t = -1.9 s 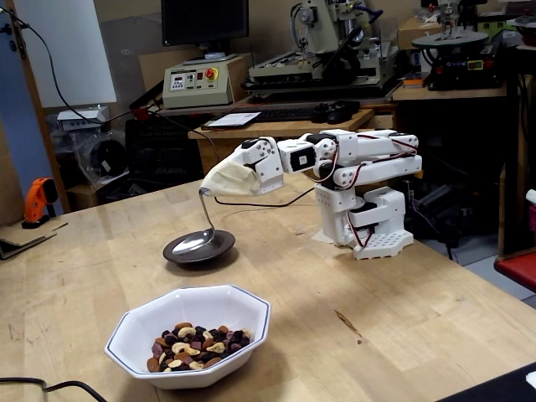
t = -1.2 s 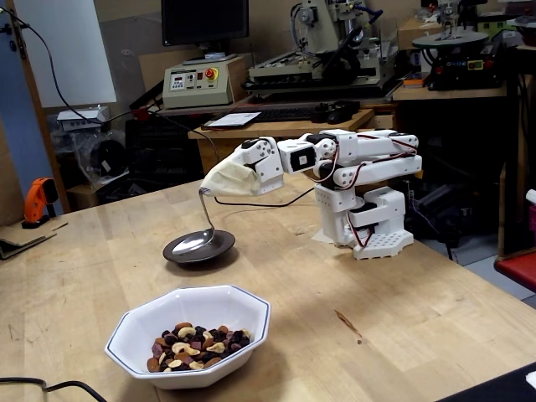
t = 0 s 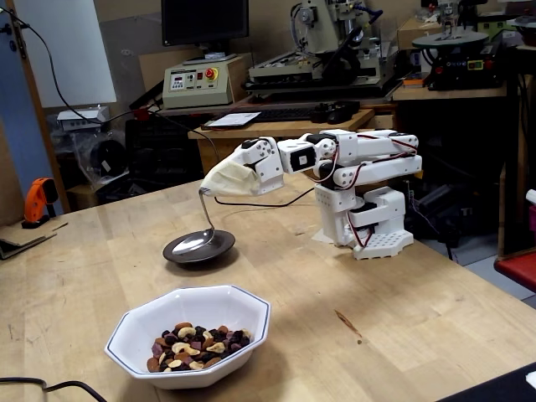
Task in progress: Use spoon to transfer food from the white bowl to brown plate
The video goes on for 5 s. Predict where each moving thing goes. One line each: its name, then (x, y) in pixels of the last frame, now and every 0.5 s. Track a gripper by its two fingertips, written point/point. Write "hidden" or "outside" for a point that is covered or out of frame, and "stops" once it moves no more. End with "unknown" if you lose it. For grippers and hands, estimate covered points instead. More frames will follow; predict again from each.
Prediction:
bent metal spoon: (201, 234) (201, 234) (198, 235) (186, 212) (180, 204) (172, 183) (160, 177) (166, 204) (171, 230) (171, 247) (170, 255)
taped white gripper: (202, 188)/(204, 193) (202, 188)/(204, 193) (201, 188)/(204, 194) (198, 165)/(200, 172) (197, 158)/(199, 165) (192, 137)/(193, 144) (176, 130)/(178, 137) (182, 162)/(184, 169) (186, 191)/(188, 198) (184, 207)/(187, 214) (182, 214)/(186, 221)

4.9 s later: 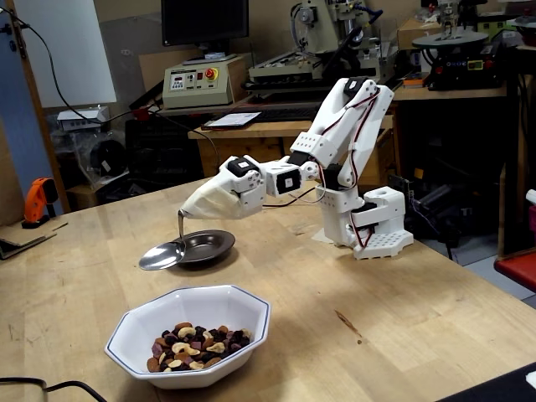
bent metal spoon: (168, 250) (178, 272) (172, 270) (163, 263) (153, 253) (180, 271) (190, 283) (200, 294) (197, 292) (192, 301) (182, 314)
taped white gripper: (181, 209)/(184, 216) (189, 233)/(193, 239) (180, 232)/(184, 238) (169, 225)/(173, 231) (164, 206)/(167, 213) (194, 221)/(198, 227) (203, 234)/(207, 240) (212, 248)/(217, 254) (210, 249)/(215, 254) (207, 263)/(212, 269) (200, 280)/(205, 285)

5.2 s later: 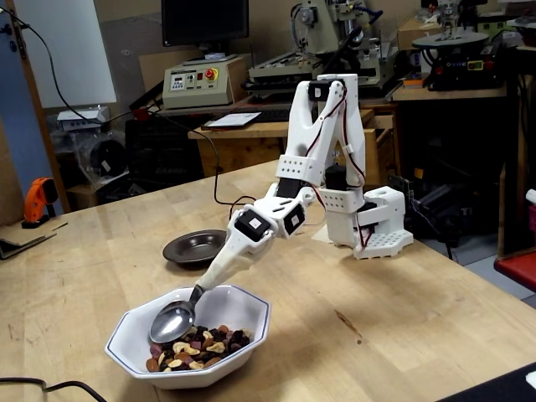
bent metal spoon: (178, 317) (200, 325) (211, 328) (217, 330) (226, 331) (228, 324) (211, 323) (206, 318) (176, 291) (143, 257) (123, 230)
portion of nuts and dried fruit: (199, 347) (204, 348) (209, 350) (213, 351) (220, 352) (218, 342) (202, 339) (196, 333) (164, 303) (128, 267) (108, 238)
taped white gripper: (197, 284)/(202, 289) (229, 296)/(234, 301) (233, 296)/(239, 301) (233, 294)/(239, 300) (233, 293)/(239, 298) (232, 276)/(238, 281) (216, 269)/(222, 274) (210, 260)/(216, 266) (184, 235)/(188, 241) (153, 206)/(156, 212) (134, 183)/(137, 190)

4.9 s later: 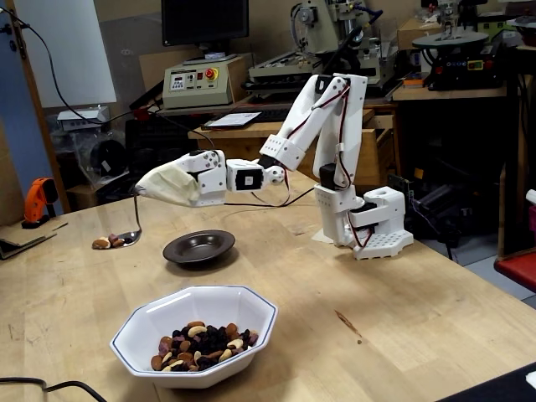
bent metal spoon: (124, 234) (121, 217) (138, 202) (154, 188) (163, 181) (172, 171) (177, 176) (184, 192) (193, 210) (198, 215) (197, 216)
portion of nuts and dried fruit: (109, 242) (108, 224) (127, 208) (146, 192) (154, 185) (164, 175) (169, 180) (177, 198) (187, 217) (191, 222) (189, 223)
taped white gripper: (136, 186)/(138, 193) (134, 173)/(136, 180) (151, 161)/(153, 168) (167, 149)/(169, 156) (177, 146)/(178, 152) (185, 139)/(185, 146) (186, 143)/(187, 150) (187, 159)/(188, 166) (190, 177)/(192, 183) (193, 184)/(195, 190) (192, 186)/(194, 191)

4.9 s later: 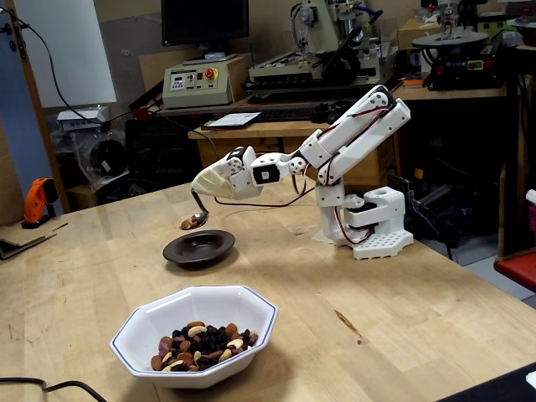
bent metal spoon: (198, 216) (193, 216) (192, 214) (191, 213) (191, 208) (190, 207) (189, 203) (184, 205) stops
portion of nuts and dried fruit: (190, 223) (185, 224) (188, 226) (191, 228) (194, 236) (197, 239) (201, 245) stops
taped white gripper: (193, 185)/(195, 191) (189, 188)/(192, 193) (189, 188)/(191, 193) (188, 188)/(191, 193) (188, 188)/(191, 193) (188, 187)/(191, 192) (188, 186)/(190, 191) (185, 190)/(188, 195) stops

